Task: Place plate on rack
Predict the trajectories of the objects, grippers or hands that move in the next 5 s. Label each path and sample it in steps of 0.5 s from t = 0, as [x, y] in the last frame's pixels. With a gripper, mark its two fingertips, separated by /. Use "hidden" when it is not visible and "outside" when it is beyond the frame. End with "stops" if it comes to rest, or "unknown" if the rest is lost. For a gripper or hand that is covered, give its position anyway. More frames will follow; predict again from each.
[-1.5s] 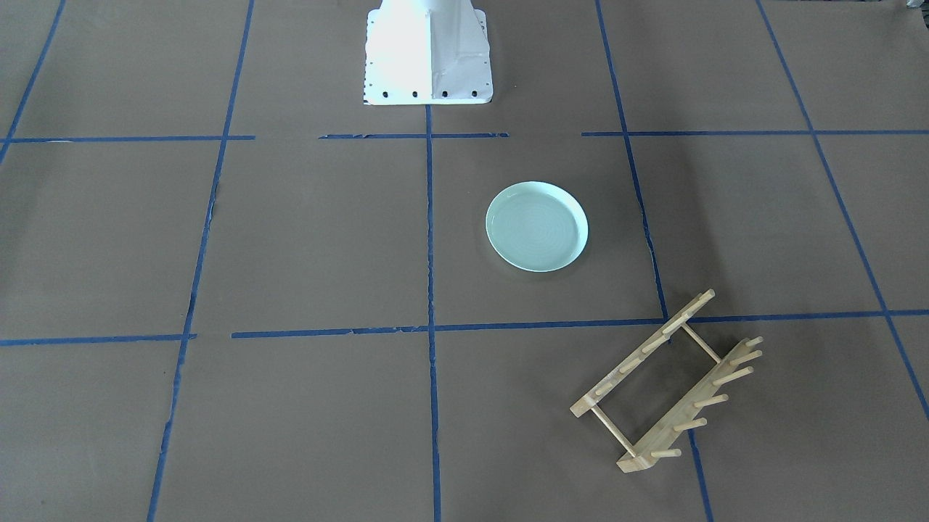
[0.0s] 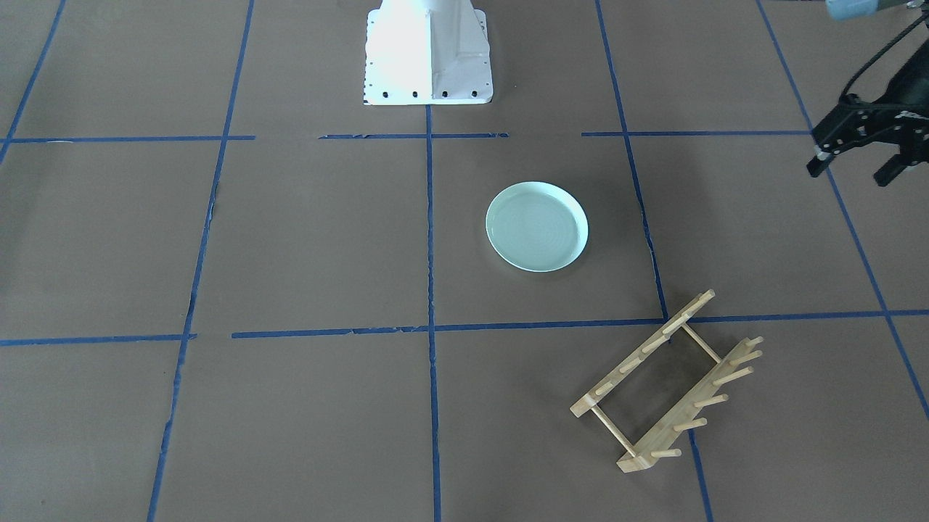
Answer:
pale mint-green plate: [537, 226] [537, 226] [537, 226] [537, 226] [537, 226] [537, 226] [537, 226] [537, 226] [535, 220] [541, 205] [577, 184]
robot's left gripper: [877, 183]/[814, 174] [708, 185]/[645, 184] [588, 203]/[531, 210] [536, 226]/[485, 235] [518, 232]/[470, 240] [516, 229]/[470, 236] [510, 227]/[472, 233] [498, 227]/[478, 230] [488, 228]/[486, 228] [491, 207]/[489, 207] [530, 175]/[529, 176]

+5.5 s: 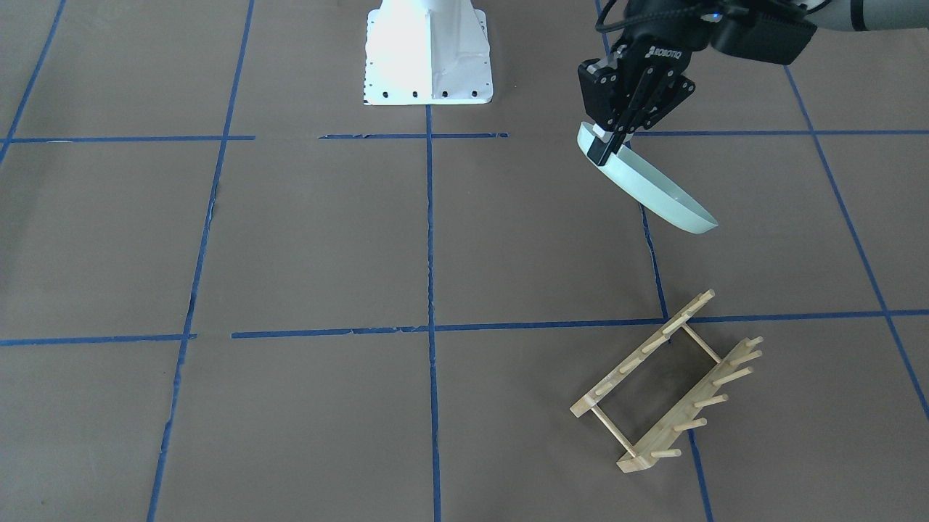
pale mint-green plate: [647, 178] [665, 196] [682, 213] [696, 256] [706, 318] [729, 367] [723, 383] [717, 398] [710, 402] [702, 406] [690, 403]
robot's left gripper: [597, 162]/[596, 162] [637, 144]/[636, 143] [676, 149]/[676, 148] [706, 215]/[706, 213] [705, 284]/[705, 283] [722, 330]/[722, 329] [708, 346]/[708, 345] [699, 363]/[698, 362] [691, 366]/[690, 366] [682, 372]/[681, 372] [669, 373]/[668, 372]

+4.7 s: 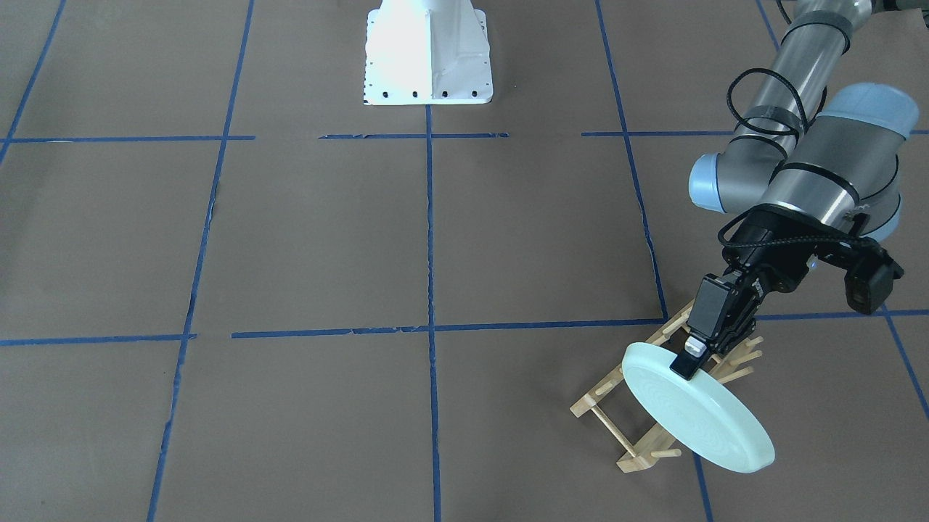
pale mint-green plate: [698, 407] [682, 399] [673, 394] [674, 398] [668, 402] [656, 406] stops
robot's left gripper: [678, 375]/[678, 375] [659, 367]/[659, 366] [654, 362]/[653, 361] [656, 369]/[655, 368] [657, 376]/[656, 376] [669, 379]/[652, 368] [698, 381]/[666, 363] [777, 346]/[732, 327] [880, 289]/[823, 271] outside/[865, 254] outside/[897, 243]

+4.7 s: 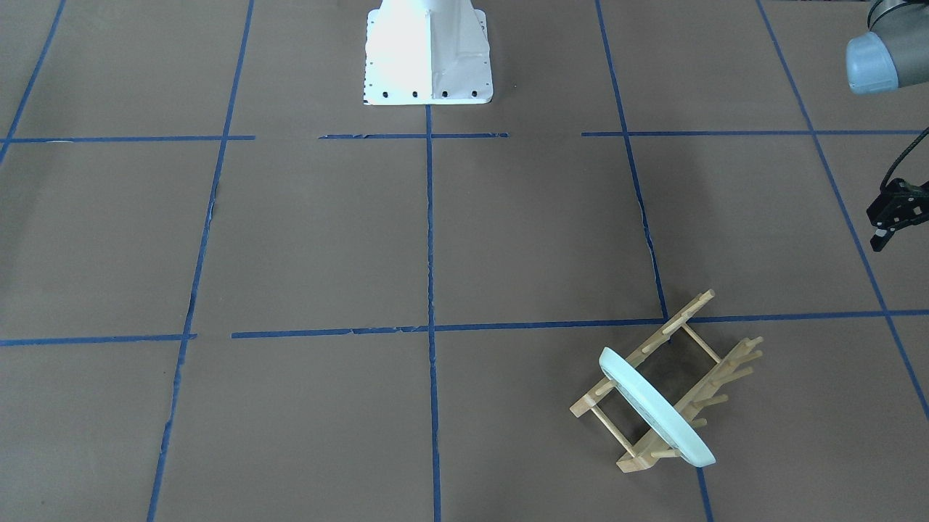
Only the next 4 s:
robot's left gripper: outside/[879, 248] outside/[912, 238] outside outside outside outside stops

